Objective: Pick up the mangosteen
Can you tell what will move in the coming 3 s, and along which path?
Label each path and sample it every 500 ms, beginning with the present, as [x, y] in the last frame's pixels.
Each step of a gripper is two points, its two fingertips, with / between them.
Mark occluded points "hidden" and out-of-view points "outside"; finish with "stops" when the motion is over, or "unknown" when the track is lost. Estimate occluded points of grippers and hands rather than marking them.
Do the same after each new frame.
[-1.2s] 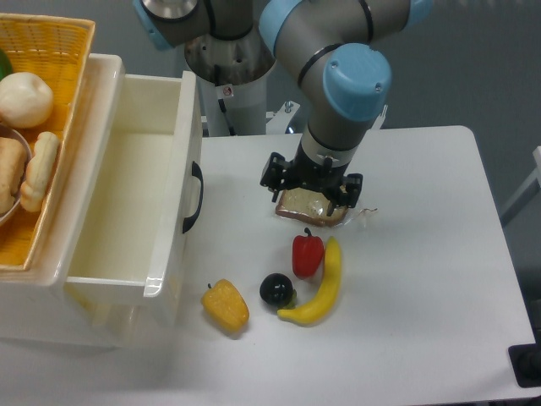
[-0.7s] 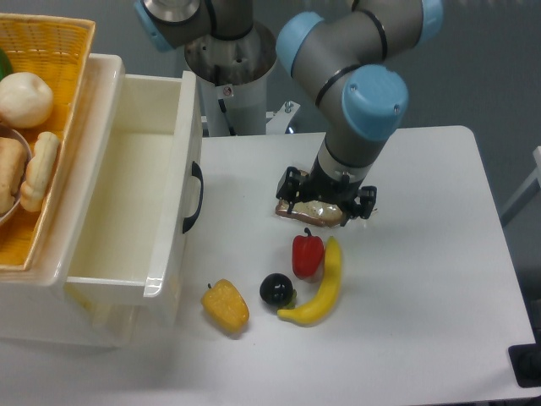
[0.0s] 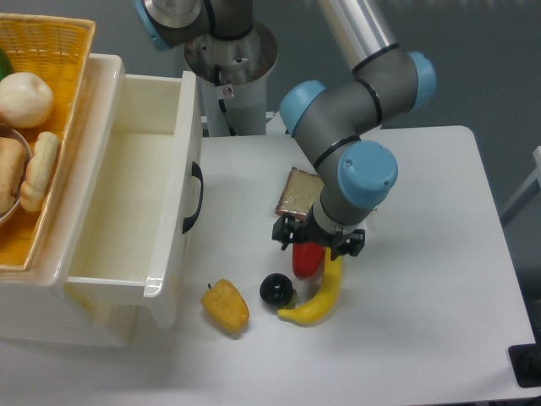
dark purple mangosteen: [277, 291] [277, 291] [277, 291] [277, 291] [278, 290] [286, 281] [296, 268]
gripper: [332, 255]/[286, 244] [315, 281]/[270, 273] [303, 293]/[259, 283] [297, 292]/[260, 285] [286, 291]/[270, 287] [292, 284]/[276, 280] [314, 254]/[299, 245]

